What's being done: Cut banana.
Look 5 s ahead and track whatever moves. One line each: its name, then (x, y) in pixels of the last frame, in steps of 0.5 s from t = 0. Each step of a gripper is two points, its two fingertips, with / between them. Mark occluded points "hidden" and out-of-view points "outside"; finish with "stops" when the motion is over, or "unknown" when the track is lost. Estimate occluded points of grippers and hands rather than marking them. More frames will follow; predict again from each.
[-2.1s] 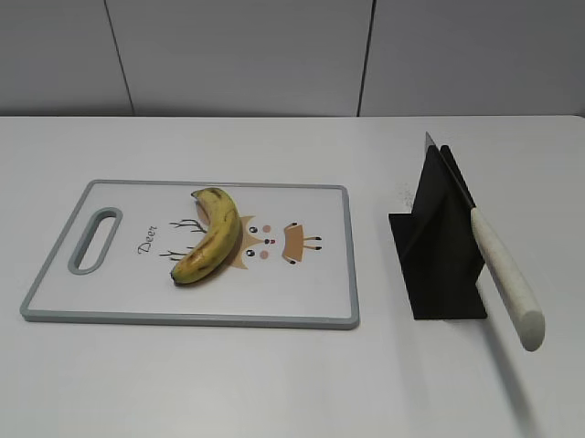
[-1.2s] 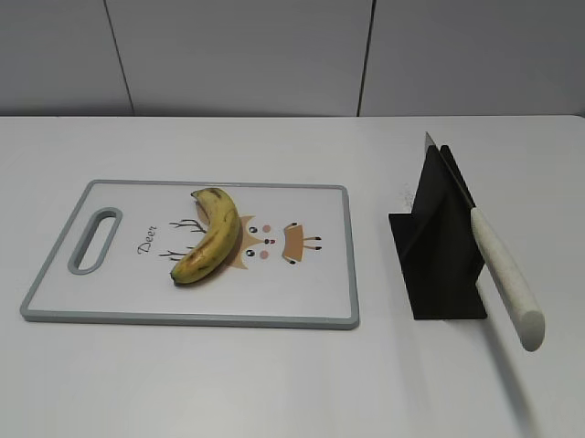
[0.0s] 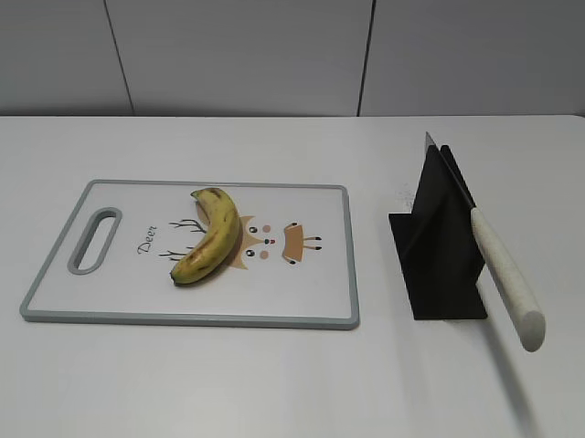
white-handled knife: (479, 236) (479, 236) (479, 236) (479, 236) (479, 236) (480, 236) (481, 235) (483, 235) (485, 219) (487, 188) (485, 149)
right gripper: outside outside outside outside (481, 301)/(550, 290) (483, 303)/(546, 293) (486, 307)/(537, 297) (489, 310)/(529, 302) (492, 292)/(525, 286) (494, 250)/(526, 247) (498, 205)/(530, 200)

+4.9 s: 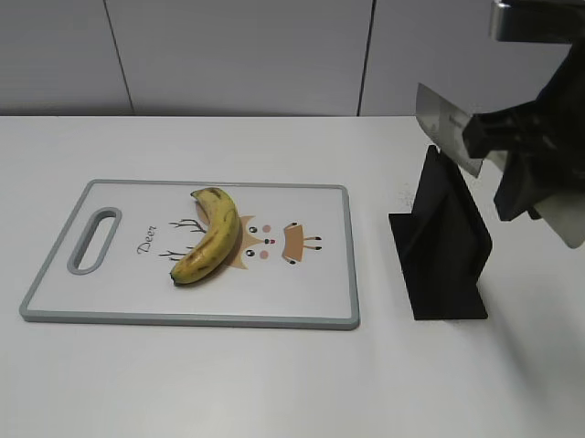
white-handled knife: (494, 162) (456, 105) (398, 72) (331, 83) (269, 110) (247, 125) (233, 139) (223, 146) (218, 149) (214, 152) (213, 152)
left gripper: outside outside outside outside (7, 64)/(16, 50) (42, 98)/(49, 74) (83, 140)/(90, 103) (99, 156)/(107, 120) (98, 157)/(108, 130) (97, 157)/(110, 138) (100, 160)/(109, 146)
right gripper: (503, 217)/(536, 214) (484, 165)/(513, 154) (446, 133)/(478, 126) (400, 136)/(431, 129) (359, 149)/(384, 136) (339, 158)/(363, 144) (323, 168)/(347, 153) (314, 174)/(338, 158) (310, 177)/(334, 162) stops

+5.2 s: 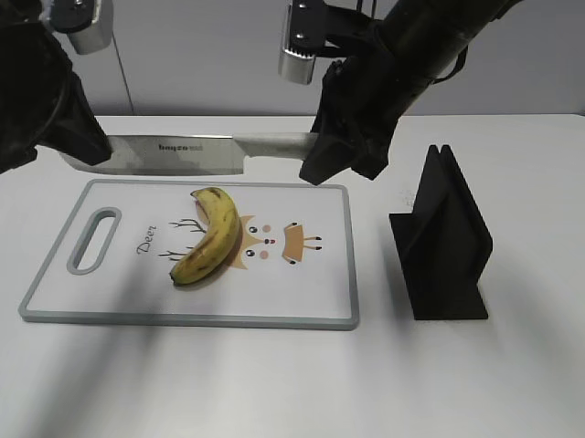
white-handled knife: (213, 152) (216, 173) (229, 207) (229, 230) (229, 242) (229, 248) (233, 256) (232, 248) (230, 239) (232, 237) (238, 215)
small banana end piece: (190, 270) (190, 270) (190, 270) (190, 270) (191, 270) (193, 271) (194, 271) (193, 262) (191, 253) (194, 251) (200, 255)
left gripper: (101, 161)/(109, 148) (108, 175)/(116, 163) (126, 213)/(133, 201) (128, 234)/(135, 223) (129, 245)/(136, 234) (135, 251)/(142, 240) (139, 259)/(147, 246) (137, 251)/(145, 238) (134, 242)/(142, 230) (133, 224)/(139, 203) (119, 187)/(124, 163)
right gripper: (308, 180)/(331, 165) (310, 208)/(333, 192) (317, 236)/(340, 222) (314, 260)/(336, 245) (311, 273)/(334, 260) (313, 281)/(336, 268) (314, 288)/(338, 277) (314, 281)/(336, 269) (313, 273)/(335, 261) (312, 266)/(334, 253) (313, 245)/(336, 232)

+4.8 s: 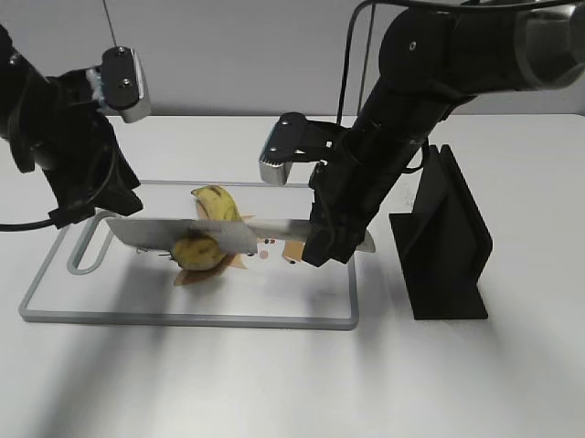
white-handled knife: (233, 235) (245, 185) (258, 134) (329, 108) (422, 91) (484, 101) (490, 160) (491, 166) (484, 165) (477, 198) (472, 216)
small banana end piece: (196, 251) (206, 261) (217, 271) (222, 278) (226, 281) stops
left gripper: (133, 212)/(137, 184) (98, 151)/(105, 130) (63, 89)/(72, 77) outside outside outside outside outside outside outside outside
right gripper: (311, 262)/(334, 249) (315, 219)/(339, 206) (320, 177)/(344, 162) (371, 159)/(398, 146) (441, 145)/(470, 139) (488, 156)/(517, 155) (492, 211)/(522, 209) (492, 218)/(521, 216) (484, 217)/(514, 214) (479, 248)/(509, 243) (467, 264)/(501, 259)

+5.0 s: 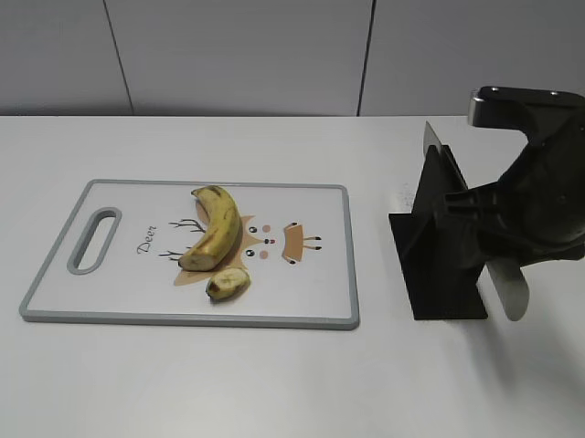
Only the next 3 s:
right gripper: (466, 266)/(501, 260) (482, 241)/(509, 219) (536, 315)/(546, 290) outside outside outside outside

